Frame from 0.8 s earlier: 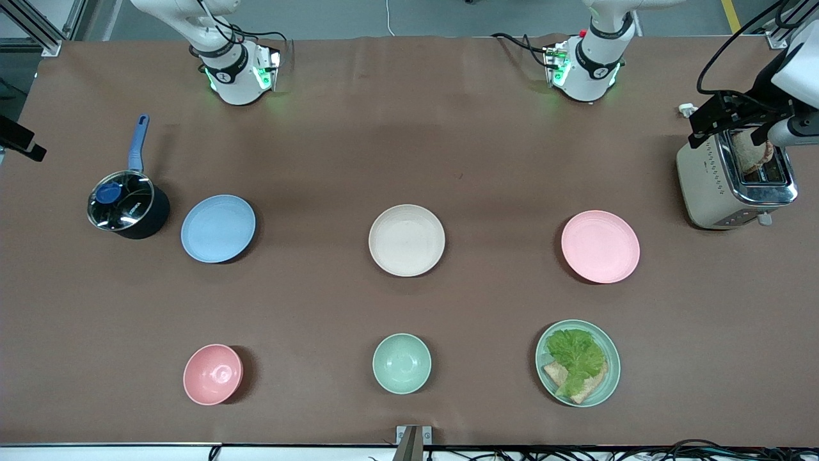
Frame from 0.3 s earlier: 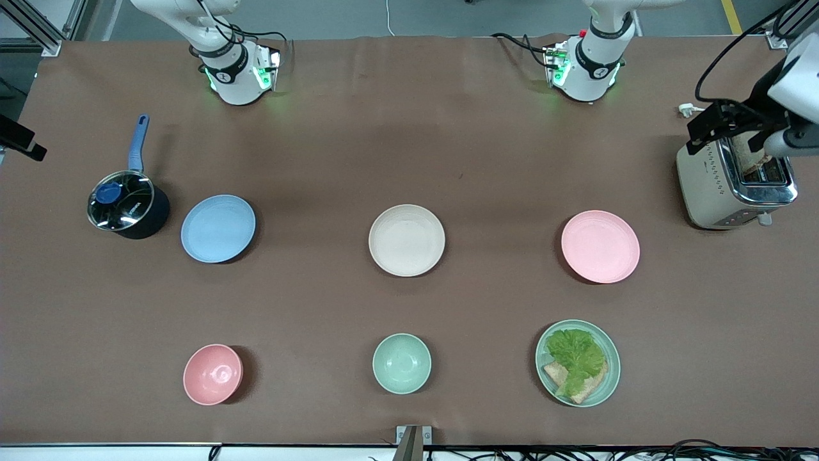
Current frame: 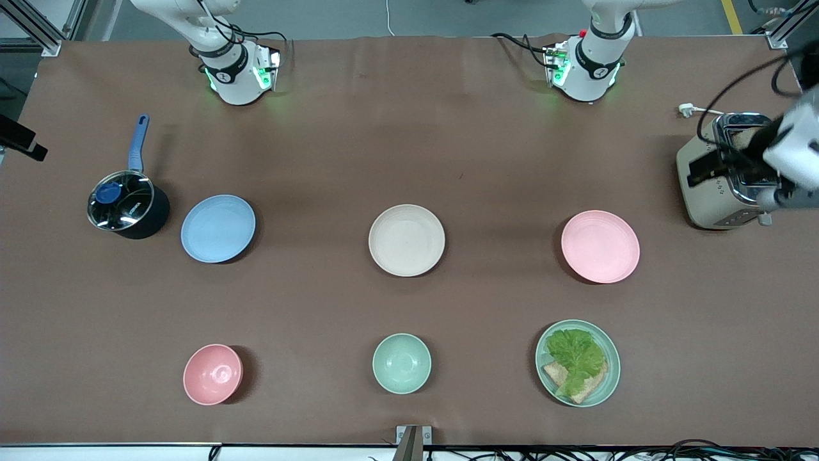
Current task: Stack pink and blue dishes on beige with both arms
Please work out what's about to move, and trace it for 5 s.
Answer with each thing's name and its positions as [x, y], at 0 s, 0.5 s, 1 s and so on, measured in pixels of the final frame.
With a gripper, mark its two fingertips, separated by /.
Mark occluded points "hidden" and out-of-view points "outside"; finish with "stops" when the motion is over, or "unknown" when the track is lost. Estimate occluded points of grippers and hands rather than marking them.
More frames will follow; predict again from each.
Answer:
blue plate: [218, 228] [218, 228] [218, 228] [218, 228] [218, 228] [218, 229] [202, 229] [182, 227] [225, 236] [287, 242] [341, 243]
pink plate: [600, 246] [600, 246] [600, 246] [599, 248] [598, 251] [596, 254] [568, 265] [504, 259] [434, 250] [412, 245] [409, 242]
robot's left gripper: [691, 182]/[743, 179] [674, 229]/[718, 231] [665, 240]/[704, 243] [643, 253]/[675, 258] [629, 255]/[646, 257] [632, 260]/[633, 261] [610, 270]/[612, 270] [554, 258]/[556, 259] [465, 246]/[467, 246] [439, 241]/[440, 241] [442, 240]/[447, 240]
robot's right gripper: outside/[43, 156] [47, 192]/[92, 197] [133, 239]/[168, 235] [152, 248]/[181, 238] [175, 243]/[196, 237] [186, 241]/[193, 239] [173, 236]/[175, 236] [139, 232]/[141, 231] [181, 235]/[183, 235] [267, 247]/[269, 247] [301, 238]/[303, 238]

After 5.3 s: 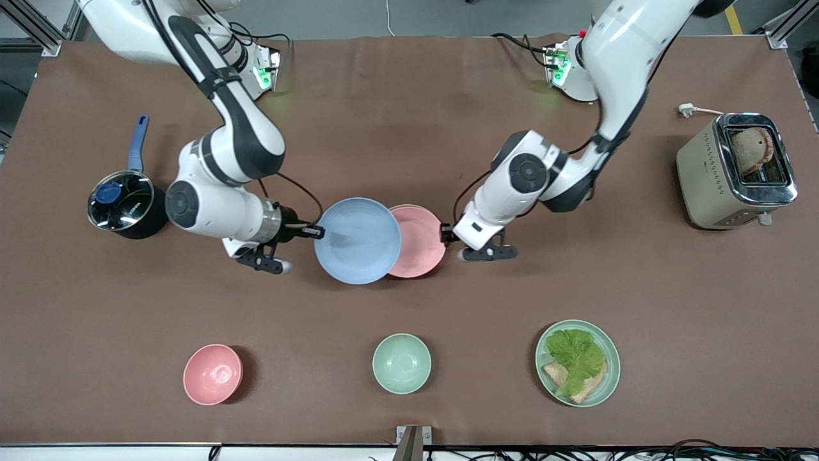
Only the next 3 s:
blue plate: [357, 241] [390, 237] [402, 239] stops
robot's left gripper: [446, 244]/[465, 243] [537, 248]/[579, 242] [662, 213]/[716, 213] [705, 157]/[763, 157] [712, 140]/[769, 139] stops
robot's right gripper: [320, 232]/[322, 233] [355, 228]/[357, 228] [369, 230]/[371, 230] [366, 224]/[378, 227] [339, 223]/[370, 228] [198, 206]/[237, 217] [24, 174]/[73, 190]

